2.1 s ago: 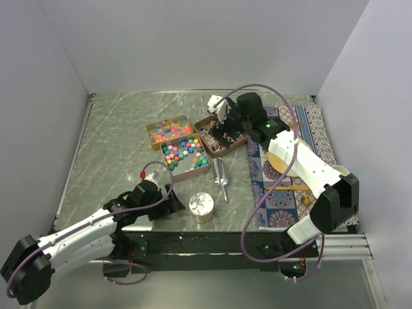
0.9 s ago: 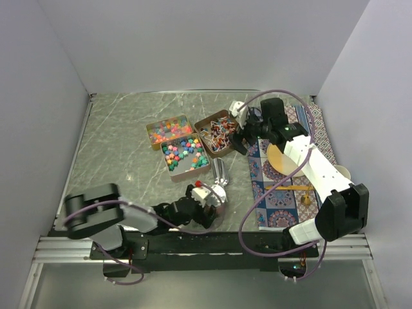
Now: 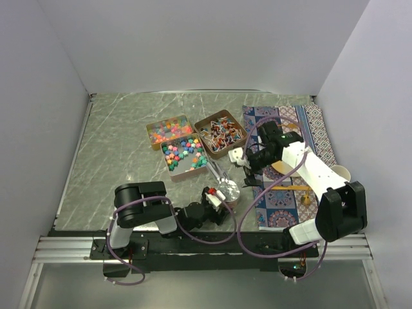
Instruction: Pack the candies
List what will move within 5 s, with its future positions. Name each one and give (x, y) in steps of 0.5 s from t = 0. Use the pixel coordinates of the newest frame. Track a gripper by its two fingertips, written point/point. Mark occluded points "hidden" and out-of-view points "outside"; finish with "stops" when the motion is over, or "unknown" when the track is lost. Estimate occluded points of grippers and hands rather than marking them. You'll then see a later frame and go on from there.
jar with silver lid: (229, 194) (232, 194) (232, 196) (235, 198) (237, 198) (236, 193) stops
robot's right gripper: (241, 186)/(234, 165) (239, 198)/(225, 179) (239, 200)/(226, 182) (247, 206)/(237, 185) (254, 212)/(247, 190) (249, 197)/(242, 175) (247, 197)/(235, 178) (247, 200)/(234, 181) (258, 211)/(249, 189) (249, 187)/(240, 167) (248, 190)/(232, 174)

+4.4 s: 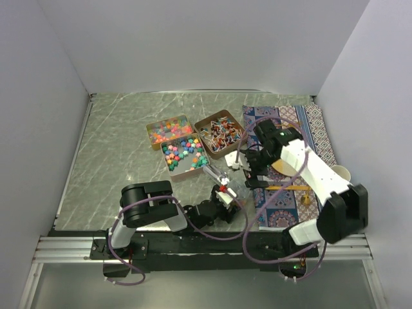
jar with silver lid: (239, 194) (239, 194) (239, 194) (239, 194) (238, 195) (238, 197) (236, 198) (233, 198) (230, 196) (230, 196) (237, 196)
robot's left gripper: (227, 195)/(239, 208) (227, 195)/(239, 208) (227, 195)/(239, 208) (227, 195)/(239, 208) (228, 195)/(239, 208) (228, 196)/(239, 210) (213, 210)/(224, 228) (202, 199)/(202, 199) (219, 180)/(219, 180) (222, 188)/(222, 188) (222, 189)/(222, 189)
robot's right gripper: (249, 189)/(242, 168) (249, 189)/(233, 172) (246, 197)/(228, 183) (244, 201)/(227, 187) (237, 203)/(229, 184) (234, 203)/(231, 183) (229, 202)/(229, 183) (227, 202)/(227, 182) (224, 200)/(224, 181) (223, 200)/(223, 180) (231, 202)/(233, 183)

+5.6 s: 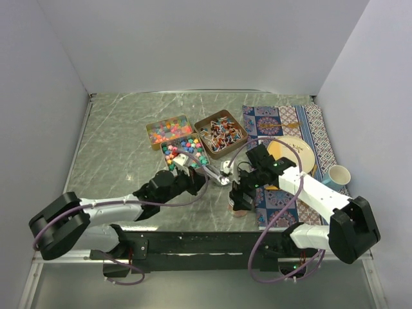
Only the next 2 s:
jar with silver lid: (239, 203) (230, 197) stops
robot's left gripper: (209, 177)/(209, 177) (222, 189)/(222, 189) (230, 189)/(230, 189) stops
robot's right gripper: (233, 208)/(234, 189) (224, 200)/(227, 181) (220, 204)/(222, 184) (222, 199)/(227, 181) (229, 197)/(234, 175)

